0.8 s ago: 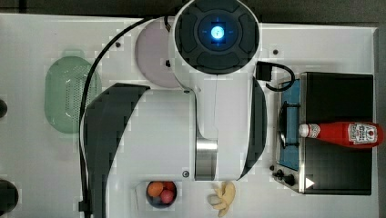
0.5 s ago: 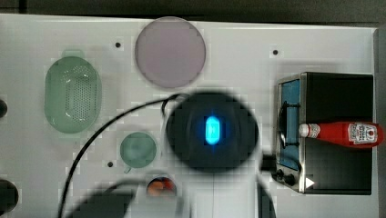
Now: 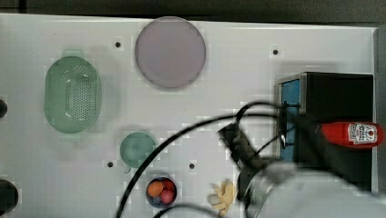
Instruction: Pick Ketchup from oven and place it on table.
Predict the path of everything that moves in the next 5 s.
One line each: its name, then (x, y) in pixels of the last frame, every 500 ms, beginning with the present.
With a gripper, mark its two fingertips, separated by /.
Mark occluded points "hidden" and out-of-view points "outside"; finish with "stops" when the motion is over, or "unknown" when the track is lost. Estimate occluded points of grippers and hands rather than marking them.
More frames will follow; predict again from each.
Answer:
red ketchup bottle: (345, 134) hidden (345, 134) (345, 133) (349, 128) (348, 122) (323, 103) hidden hidden hidden hidden
gripper: (265, 175)/(241, 131) (313, 149)/(303, 112) (360, 149)/(360, 113) (356, 146)/(356, 115) (347, 143)/(349, 113) (344, 141)/(345, 120) (325, 115)/(320, 90) (213, 90)/(199, 69) (188, 110)/(174, 94) (215, 125)/(204, 109) (216, 135)/(202, 116)

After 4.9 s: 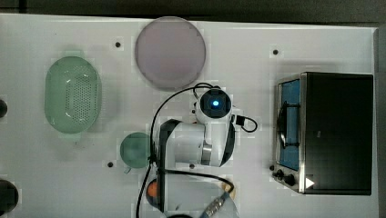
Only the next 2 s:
gripper: (214, 133)/(202, 115) (209, 120)/(193, 99) (220, 91)/(199, 61) (225, 97)/(201, 64) (220, 108)/(193, 73)

